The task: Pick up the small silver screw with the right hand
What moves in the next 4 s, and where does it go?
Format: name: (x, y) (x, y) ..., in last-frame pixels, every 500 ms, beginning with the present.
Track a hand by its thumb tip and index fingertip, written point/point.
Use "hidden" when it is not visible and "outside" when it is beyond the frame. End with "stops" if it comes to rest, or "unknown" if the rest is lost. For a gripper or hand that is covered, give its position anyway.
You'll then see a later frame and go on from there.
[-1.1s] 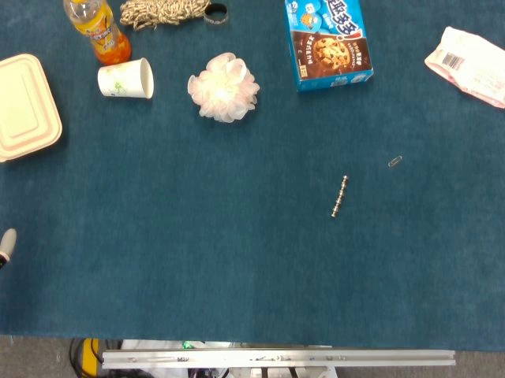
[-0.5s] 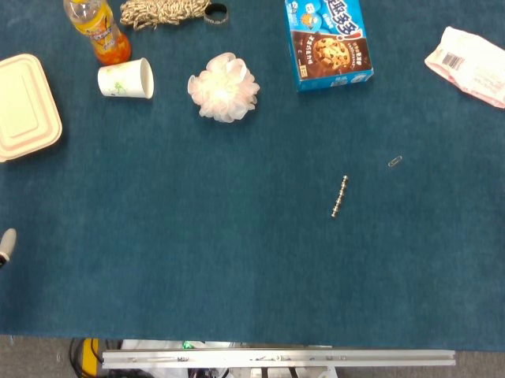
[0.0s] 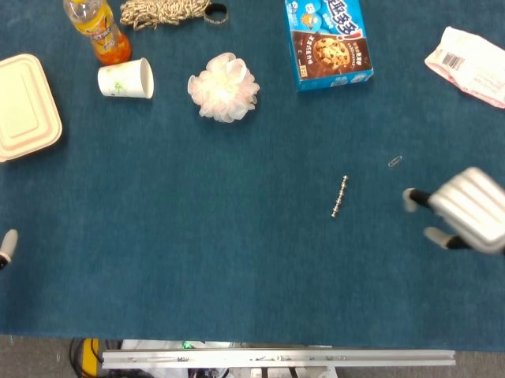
small beaded silver rod: (340, 196) (340, 196) (340, 196) (340, 196) (341, 196) (343, 195) (347, 188) (367, 170) (387, 161)
left robot hand: (13, 232)/(0, 206) (3, 235)/(0, 209) (6, 232)/(0, 206) (3, 232)/(0, 206) (0, 233)/(0, 207) outside outside (4, 234)/(0, 208) (10, 235)/(0, 209)
right robot hand: (426, 232)/(411, 209) (374, 219)/(360, 205) (355, 218)/(342, 206) (348, 217)/(336, 206) (340, 216)/(331, 207) (339, 213)/(335, 207) (342, 206)/(339, 200) (359, 188)/(359, 181) (378, 179)/(379, 172)

